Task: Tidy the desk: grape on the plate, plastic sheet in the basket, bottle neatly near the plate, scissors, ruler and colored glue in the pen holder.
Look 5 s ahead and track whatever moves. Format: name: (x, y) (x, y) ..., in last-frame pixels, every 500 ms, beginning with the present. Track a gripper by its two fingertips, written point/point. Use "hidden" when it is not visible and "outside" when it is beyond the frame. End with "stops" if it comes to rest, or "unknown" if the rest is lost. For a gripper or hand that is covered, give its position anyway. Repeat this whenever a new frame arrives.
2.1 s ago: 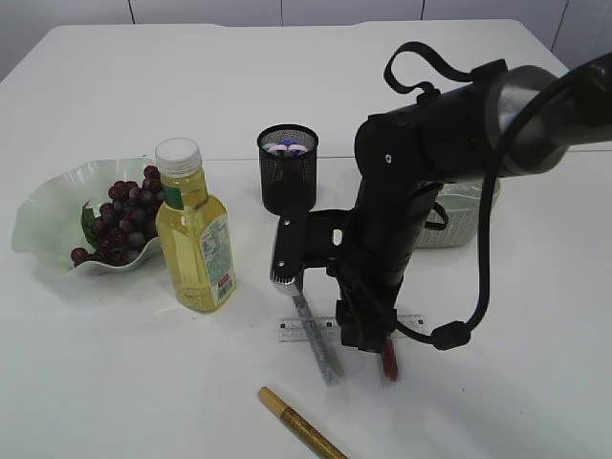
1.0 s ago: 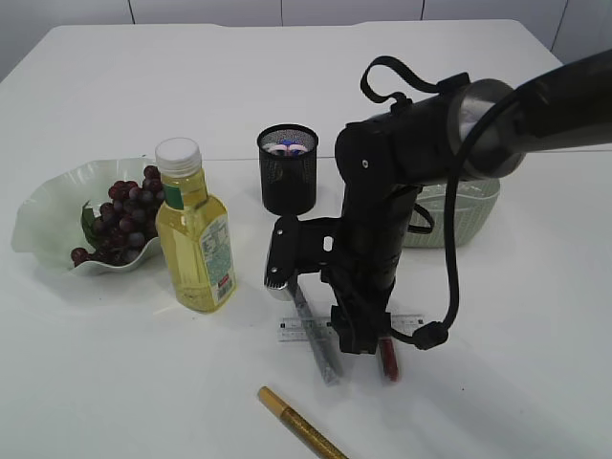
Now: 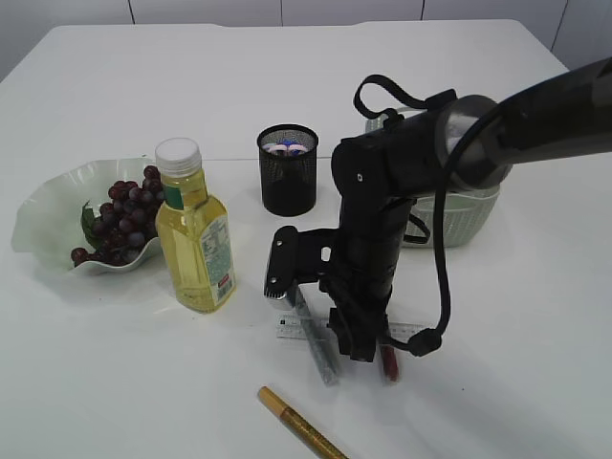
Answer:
clear plastic ruler: (350, 331) (342, 235) (334, 140) (324, 64) (302, 66) (281, 70) (280, 86) (281, 97) (292, 144) (296, 160) (296, 163)
robot's right gripper: (349, 351)/(348, 328) (329, 297)/(331, 274) (325, 171)/(334, 155) (303, 66)/(318, 54) (276, 65)/(289, 54) (269, 78)/(281, 69) (269, 91)/(281, 82) (269, 104)/(282, 95) (272, 103)/(293, 90) (297, 3)/outside (329, 20)/(359, 17)

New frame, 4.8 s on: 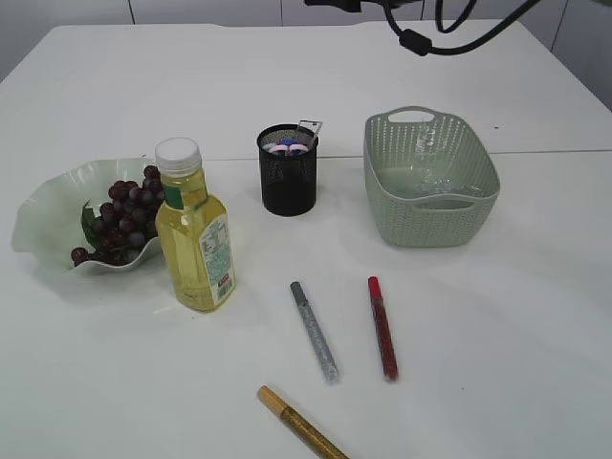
red glitter glue pen: (383, 329) (383, 329) (383, 329) (383, 329) (383, 329) (383, 329) (383, 329) (380, 329) (360, 228) (332, 123) (310, 60)
robot's right gripper: outside (324, 60)/(359, 52) (358, 212)/(397, 199) (379, 272)/(420, 263) (364, 309)/(402, 301) (353, 309)/(390, 304) (355, 315)/(390, 310) (369, 316)/(375, 315) (340, 224)/(345, 223) (329, 61)/(333, 62) (299, 41)/(302, 42)

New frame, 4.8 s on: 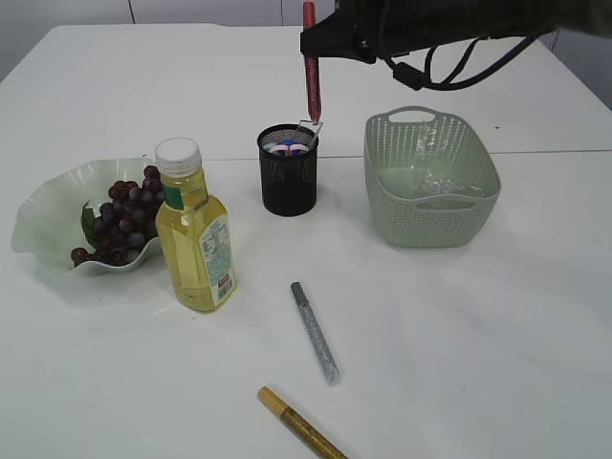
red glitter glue pen: (312, 62) (305, 54) (299, 66) (296, 101) (295, 154) (295, 160) (295, 160) hidden hidden hidden hidden
robot's right gripper: (304, 45)/(307, 46) (297, 29)/(299, 28) (294, 54)/(297, 53) (290, 88)/(294, 87) (283, 90)/(297, 84) (296, 42)/(314, 45) (296, 56)/(324, 55) (287, 205)/(318, 196) (310, 297)/(339, 287) (296, 311)/(324, 303) (294, 329)/(322, 322)

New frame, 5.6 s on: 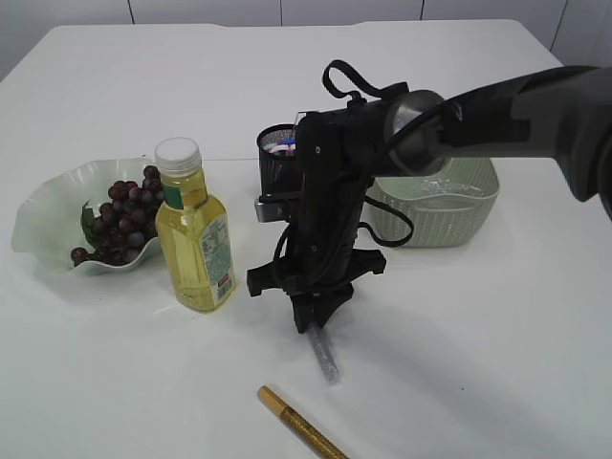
silver glitter glue pen: (316, 332) (315, 331) (297, 234) (334, 77) (328, 41) (320, 47) (308, 83) (295, 127) (285, 161) stops
robot's right gripper: (299, 327)/(314, 324) (303, 325)/(309, 323) (289, 216)/(295, 217) (337, 44)/(341, 48) (322, 30)/(325, 32) (315, 36)/(318, 36) (280, 56)/(284, 55) (278, 79)/(283, 76) (276, 90)/(283, 86) (290, 50)/(301, 52) (319, 36)/(335, 38)

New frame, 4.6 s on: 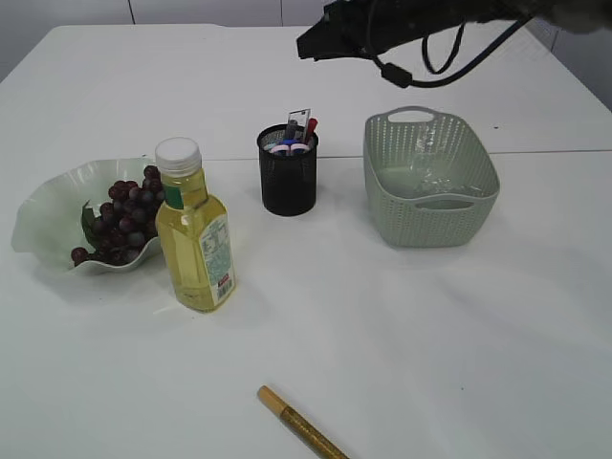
gold glitter glue pen: (307, 429) (307, 429) (307, 429) (307, 429) (307, 429) (307, 429) (309, 430) (314, 432) (308, 421) (285, 358) (287, 212)
robot's right gripper: (303, 50)/(315, 52) (324, 57)/(342, 58) (304, 297)/(324, 283) (293, 437)/(312, 413) (281, 437)/(304, 410) (273, 427)/(297, 401) (278, 438)/(300, 413) (290, 428)/(301, 414) (283, 416)/(290, 409) (238, 353)/(245, 347) (258, 191)/(264, 191)

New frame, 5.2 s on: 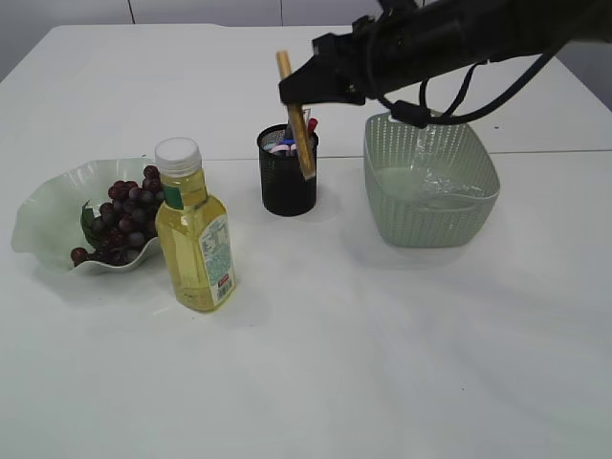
gold glitter glue pen: (296, 115) (305, 49) (296, 50) (286, 62) (274, 88) (272, 92) (273, 90) (276, 143) (276, 157) stops
robot's right gripper: (283, 91)/(288, 92) (296, 24)/(300, 25) (286, 13)/(290, 13) (284, 51)/(288, 50) (266, 77)/(270, 76) (265, 74)/(271, 73) (267, 72)/(273, 70) (265, 77)/(274, 74) (275, 64)/(286, 64) (361, 67)/(378, 68) (427, 88)/(447, 86)

